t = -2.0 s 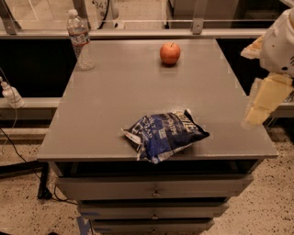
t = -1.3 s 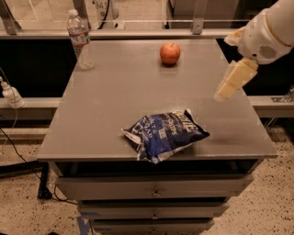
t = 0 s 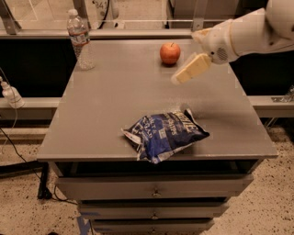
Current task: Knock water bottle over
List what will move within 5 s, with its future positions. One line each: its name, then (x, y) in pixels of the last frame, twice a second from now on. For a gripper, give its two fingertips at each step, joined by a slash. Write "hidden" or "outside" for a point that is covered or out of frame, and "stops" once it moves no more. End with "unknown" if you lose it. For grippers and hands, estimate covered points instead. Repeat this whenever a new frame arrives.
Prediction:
robot gripper with yellow fingers: (174, 81)/(193, 35) (146, 73)/(167, 31) (119, 66)/(140, 26) (111, 63)/(133, 24) (102, 60)/(126, 23) (96, 54)/(121, 21) (85, 50)/(109, 17) (74, 50)/(96, 15) (68, 54)/(86, 18) (67, 49)/(81, 24) (75, 41)/(86, 23)

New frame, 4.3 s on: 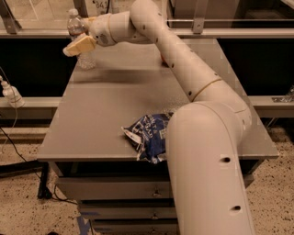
clear plastic water bottle: (81, 41) (82, 40) (90, 35) (105, 38) (119, 41) (129, 54) (130, 66) (125, 69) (122, 75) (122, 84) (126, 95)
robot gripper with yellow fingers: (66, 52)/(82, 21) (72, 43)/(83, 25) (81, 37)/(91, 20) (96, 42)/(104, 22) (112, 47)/(116, 25) (122, 61)/(122, 38) (125, 74)/(120, 51) (122, 77)/(116, 55) (121, 83)/(113, 55) (122, 88)/(111, 54) (124, 89)/(111, 51)

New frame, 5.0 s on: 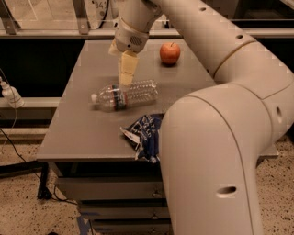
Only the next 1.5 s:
clear plastic water bottle: (126, 95) (126, 93) (124, 85) (124, 88)
robot gripper with yellow fingers: (124, 89)/(111, 51) (132, 89)/(128, 49) (148, 91)/(156, 47) (167, 80)/(186, 38)

